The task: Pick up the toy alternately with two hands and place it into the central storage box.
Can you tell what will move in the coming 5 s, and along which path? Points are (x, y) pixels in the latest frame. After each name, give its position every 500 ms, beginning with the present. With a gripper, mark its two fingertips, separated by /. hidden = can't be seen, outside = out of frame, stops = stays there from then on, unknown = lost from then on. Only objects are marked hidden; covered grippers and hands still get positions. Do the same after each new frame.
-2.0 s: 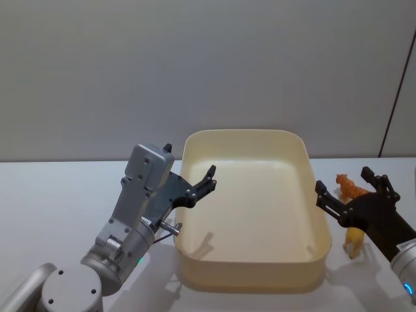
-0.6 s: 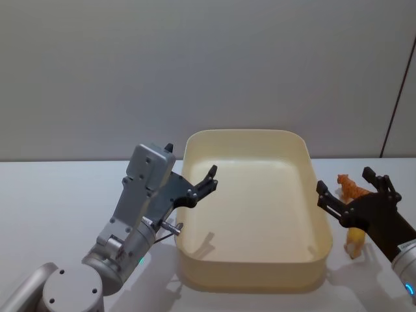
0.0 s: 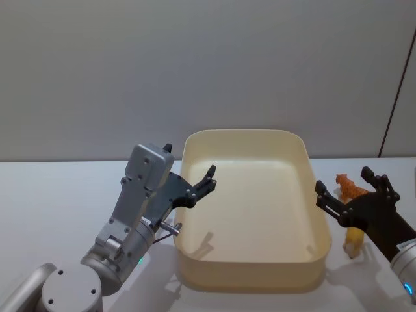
tan toy sheep: (356, 229) (356, 229) (356, 229) (356, 229) (356, 229) (356, 229) (353, 228) (352, 223) (359, 216) (360, 183) (324, 179)
robot's right gripper: (319, 182)/(362, 168) (319, 182)/(363, 168) (344, 185)/(390, 174) (373, 208)/outside (365, 218)/(413, 212) (343, 222)/(387, 215) (329, 226)/(365, 219) (332, 225)/(350, 221) (349, 218)/(364, 215) (356, 183)/(372, 179) (310, 163)/(324, 159)

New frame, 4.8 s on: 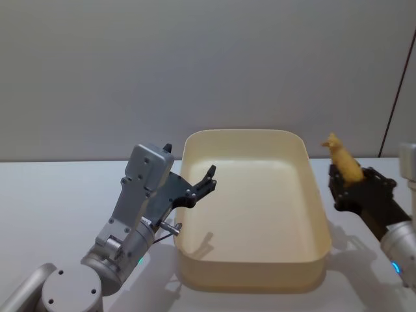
tan toy sheep: (345, 163) (292, 203) (264, 210) (259, 210) stops
orange toy tiger: hidden (359, 196) (359, 196) (359, 196) (359, 196) (359, 196) (359, 196) (358, 196) (358, 191) (359, 171) (352, 133)
robot's right gripper: (335, 166)/(350, 162) (278, 165)/(298, 159) (270, 165)/(307, 153) (323, 163)/(364, 152) (360, 176)/(403, 167) (370, 184)/(413, 176) (351, 192)/(391, 183) (344, 196)/(372, 189) (350, 195)/(361, 192) (356, 172)/(367, 170) (339, 136)/(351, 134)

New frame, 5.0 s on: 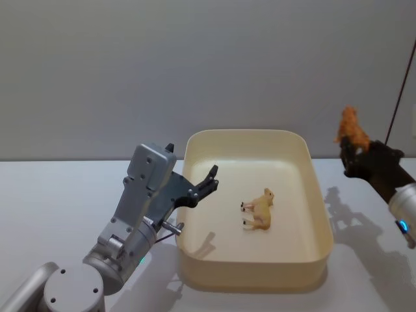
tan toy sheep: (258, 210) (242, 207) (227, 204) stops
orange toy tiger: (352, 133) (324, 173) (296, 213) (290, 221) stops
robot's left gripper: (167, 148)/(209, 168) (167, 148)/(209, 168) (167, 148)/(209, 168) (167, 148)/(209, 168) (165, 154)/(206, 174) (138, 169)/(181, 184) (105, 184)/(148, 190) (104, 195)/(145, 201) (107, 206)/(148, 210) (113, 213)/(150, 215) (123, 215)/(143, 215)
robot's right gripper: (339, 136)/(351, 134) (281, 139)/(293, 136) (252, 145)/(281, 137) (288, 138)/(328, 131) (316, 135)/(357, 129) (324, 134)/(366, 128) (327, 134)/(368, 128) stops

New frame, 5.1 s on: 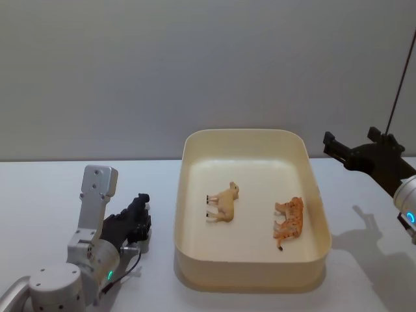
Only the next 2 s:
tan toy sheep: (224, 203) (224, 203) (224, 203) (226, 199) (229, 195)
black toy animal: (136, 213) (137, 205) (154, 174) (198, 194) (242, 214)
robot's left gripper: (125, 215)/(142, 215) (130, 204)/(142, 206) (144, 170)/(156, 175) (172, 145)/(184, 153) (188, 148)/(205, 165)

